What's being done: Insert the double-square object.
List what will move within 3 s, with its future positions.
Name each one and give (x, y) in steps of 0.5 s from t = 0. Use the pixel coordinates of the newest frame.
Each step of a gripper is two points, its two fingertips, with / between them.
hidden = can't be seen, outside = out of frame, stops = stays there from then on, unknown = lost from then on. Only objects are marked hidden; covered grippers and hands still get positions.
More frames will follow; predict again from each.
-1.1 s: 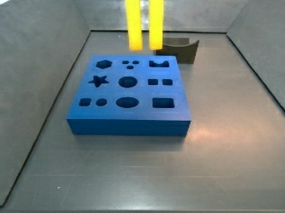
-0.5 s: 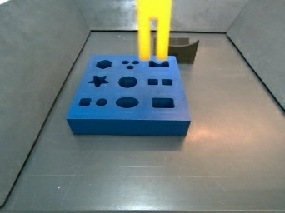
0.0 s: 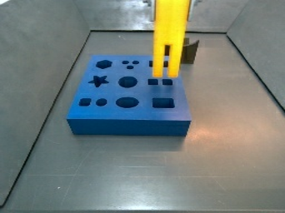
yellow double-square peg: (169, 38) (169, 43) (167, 46) (163, 47) (163, 47) (164, 57) (163, 69)
robot gripper: (153, 20)/(189, 21) (154, 27)/(188, 27) (153, 31)/(187, 31) (147, 32)/(182, 32) (148, 32)/(183, 32) (149, 42)/(183, 43) (149, 54)/(180, 55)

